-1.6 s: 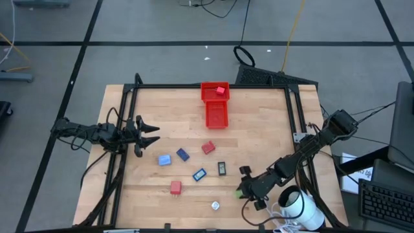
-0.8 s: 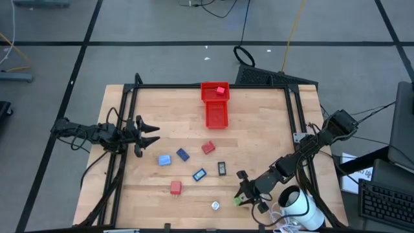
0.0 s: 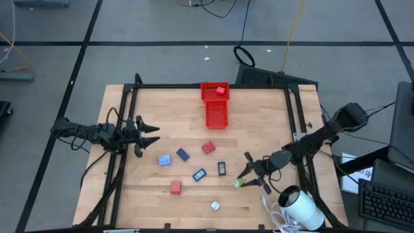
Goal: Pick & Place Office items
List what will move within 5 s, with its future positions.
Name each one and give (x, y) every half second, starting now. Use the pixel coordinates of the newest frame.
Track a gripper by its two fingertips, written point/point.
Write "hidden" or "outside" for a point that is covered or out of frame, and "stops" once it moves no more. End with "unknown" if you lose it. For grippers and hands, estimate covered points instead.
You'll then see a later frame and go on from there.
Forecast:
small green block: (239, 183) (234, 164) (229, 146) (227, 131) (227, 116) (226, 105) (226, 107) (225, 108) (227, 109) (225, 103) (221, 97)
robot's right gripper: (240, 185)/(237, 179) (233, 169)/(231, 163) (227, 148)/(227, 142) (226, 128)/(227, 122) (227, 117)/(228, 112) (224, 107)/(226, 102) (222, 110)/(224, 105) (224, 110)/(226, 106) (226, 111)/(228, 107) (224, 103)/(227, 99) (218, 97)/(221, 93)

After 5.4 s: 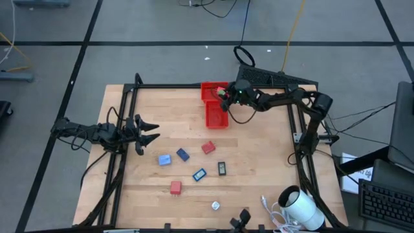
robot's right gripper: (219, 94)/(222, 91) (220, 93)/(224, 90) (220, 94)/(224, 90) (220, 94)/(225, 89) (219, 100)/(223, 95) (212, 123)/(214, 117) (216, 171)/(214, 164) (233, 190)/(229, 183) (245, 166)/(242, 159) (250, 165)/(246, 159) (242, 163)/(240, 156)

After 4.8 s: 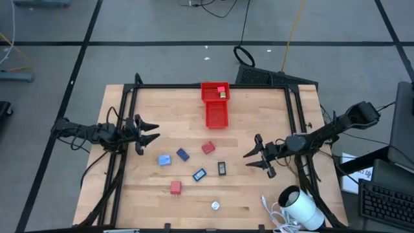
robot's right gripper: (245, 164)/(243, 157) (230, 163)/(229, 153) (224, 187)/(221, 175) (230, 177)/(229, 167) (226, 181)/(224, 170) (224, 178)/(223, 167) (222, 173)/(223, 162) (221, 175)/(222, 163) (220, 168)/(223, 158) (221, 165)/(223, 157) (221, 164)/(223, 158)

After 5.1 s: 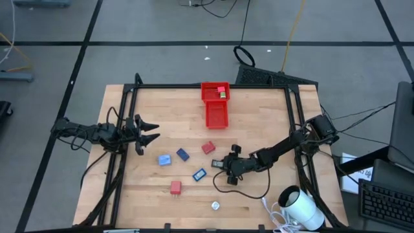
small black labeled box: (218, 164) (218, 164) (218, 164) (216, 163) (215, 157) (214, 149) (212, 140) (212, 130) (215, 122) (219, 116) (219, 115)
robot's right gripper: (221, 165)/(223, 158) (221, 166)/(222, 159) (220, 167)/(221, 160) (218, 165)/(219, 159) (216, 160)/(217, 153) (215, 151)/(217, 144) (213, 142)/(215, 137) (213, 132)/(216, 127) (217, 119)/(220, 114) (220, 118)/(223, 113) (221, 118)/(224, 113)

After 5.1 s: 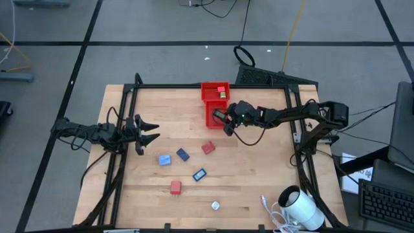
robot's left gripper: (159, 126)/(160, 134) (159, 126)/(160, 134) (159, 126)/(160, 134) (159, 126)/(160, 134) (159, 126)/(160, 134) (159, 127)/(159, 134) (170, 138)/(171, 145) (170, 154)/(170, 162) (167, 153)/(167, 161) (161, 157)/(163, 165) (162, 153)/(164, 161)
robot's right gripper: (221, 118)/(224, 113) (221, 118)/(224, 113) (220, 119)/(225, 112) (220, 119)/(224, 113) (218, 141)/(219, 134) (230, 166)/(229, 158) (238, 162)/(236, 154) stops

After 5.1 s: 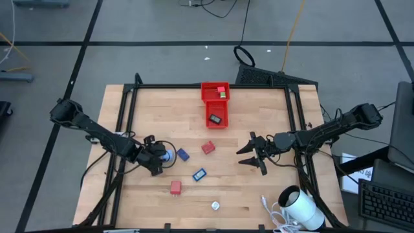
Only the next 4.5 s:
light blue box: (166, 156) (166, 154) (165, 152) (166, 151) (166, 150) (167, 149) (167, 149) (172, 146) (182, 138) (194, 128)
robot's left gripper: (162, 152)/(164, 160) (161, 151)/(166, 160) (162, 150)/(166, 161) (162, 152)/(168, 160) (166, 151)/(173, 156) (167, 149)/(173, 154) (169, 149)/(172, 152) (169, 147)/(172, 150) (179, 141)/(182, 145) (196, 125)/(198, 129)

